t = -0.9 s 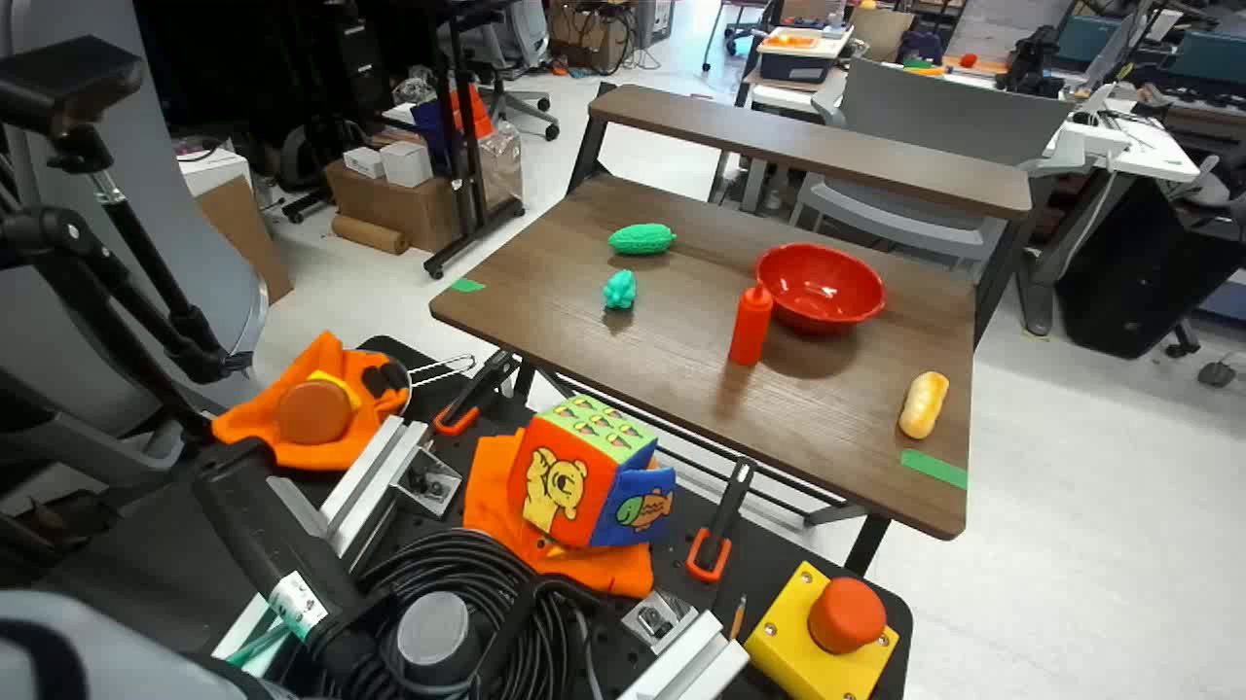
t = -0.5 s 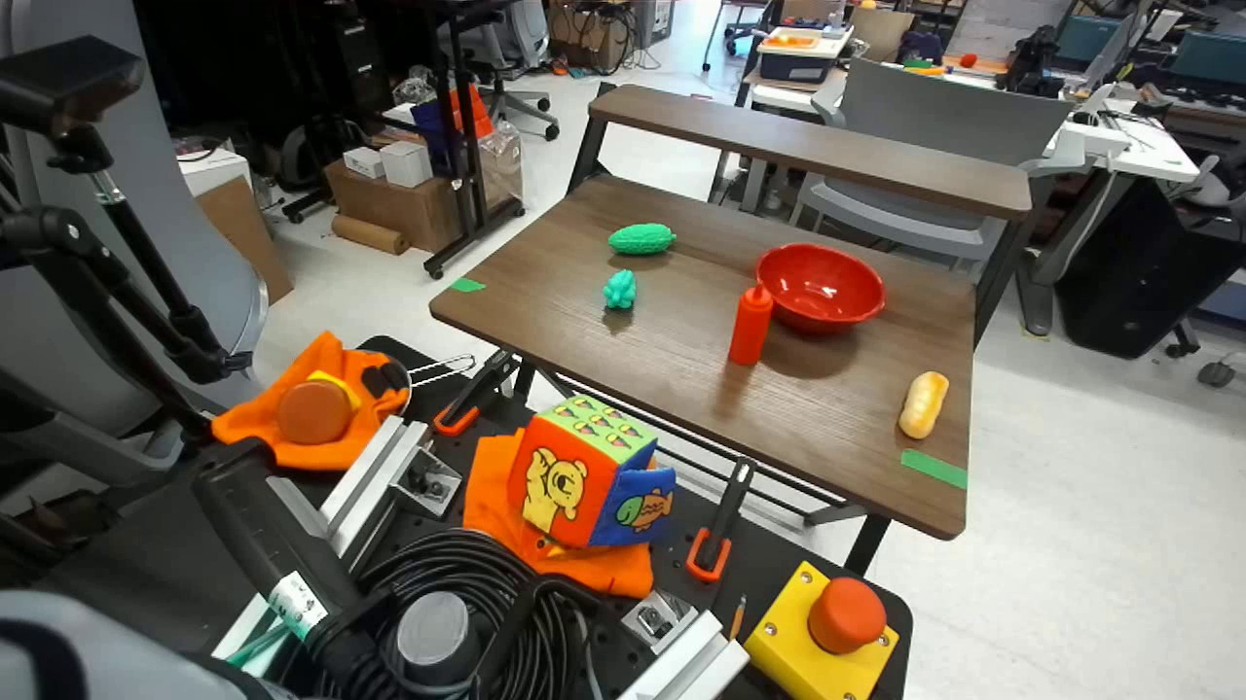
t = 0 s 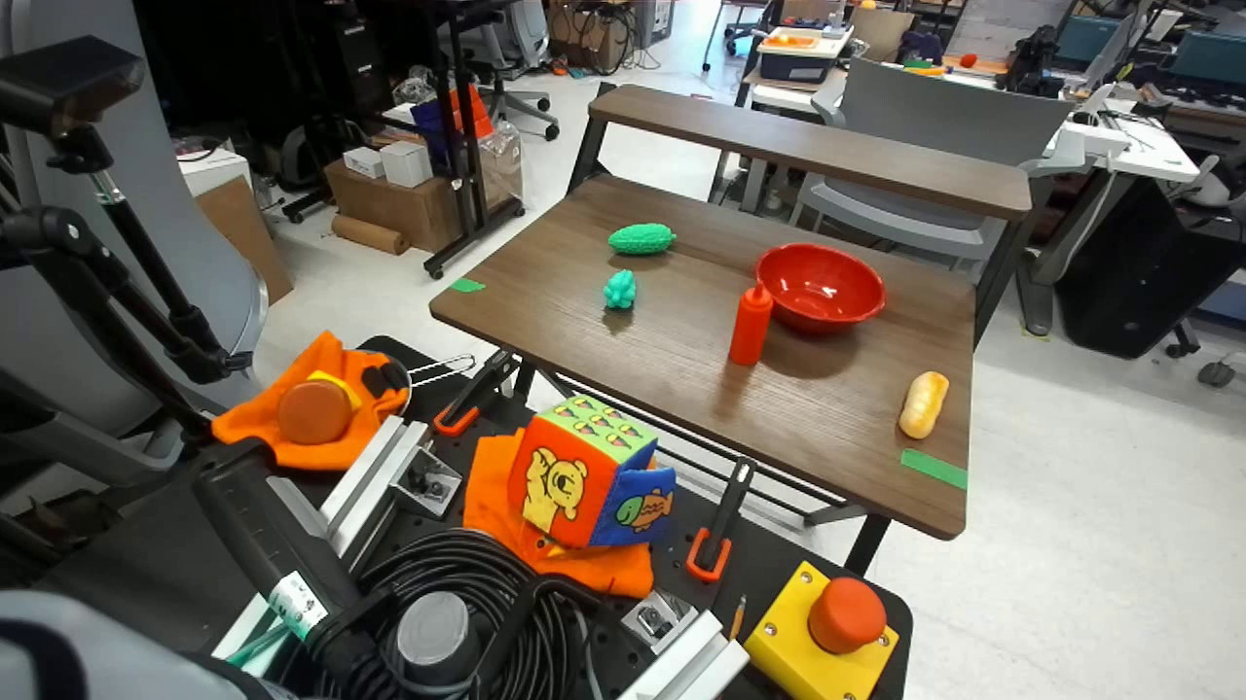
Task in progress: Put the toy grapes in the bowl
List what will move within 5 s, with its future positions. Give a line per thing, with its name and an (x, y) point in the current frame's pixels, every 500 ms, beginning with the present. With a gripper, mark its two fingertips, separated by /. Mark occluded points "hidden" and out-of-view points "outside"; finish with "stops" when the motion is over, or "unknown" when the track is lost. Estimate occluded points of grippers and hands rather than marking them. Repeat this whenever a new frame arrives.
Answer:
green toy grapes: (619, 290) (619, 290) (619, 290) (619, 290) (619, 290) (619, 290) (619, 290) (618, 289) (623, 276) (678, 217) (740, 170)
gripper: outside outside outside (693, 150)/(607, 138) (649, 194)/(582, 186) (638, 241)/(588, 227) (641, 286)/(601, 272) (623, 301)/(598, 292) (620, 297)/(602, 292) (631, 210)/(608, 206) (748, 193)/(724, 186)

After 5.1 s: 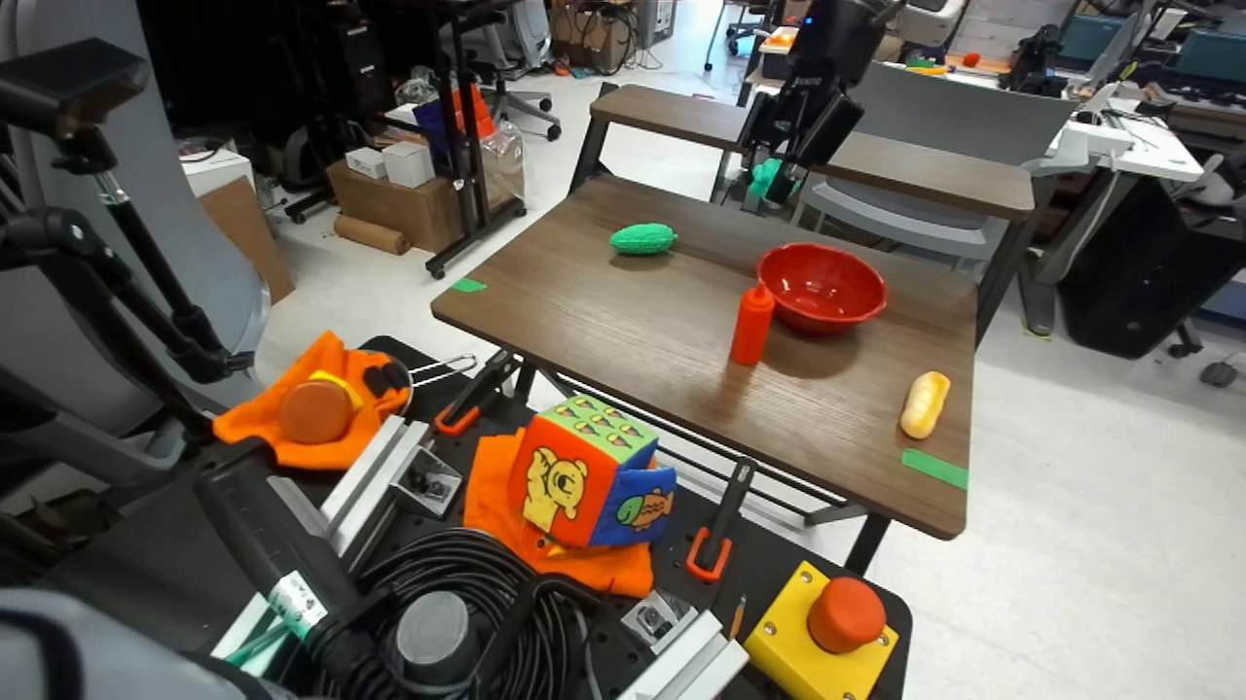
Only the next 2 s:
green toy grapes: (769, 181) (800, 226) (794, 264) (800, 284) (823, 292)
gripper: (773, 204)/(750, 197) (793, 249)/(776, 242) (782, 282)/(771, 278) (783, 298)/(772, 297) (797, 284)/(779, 285)

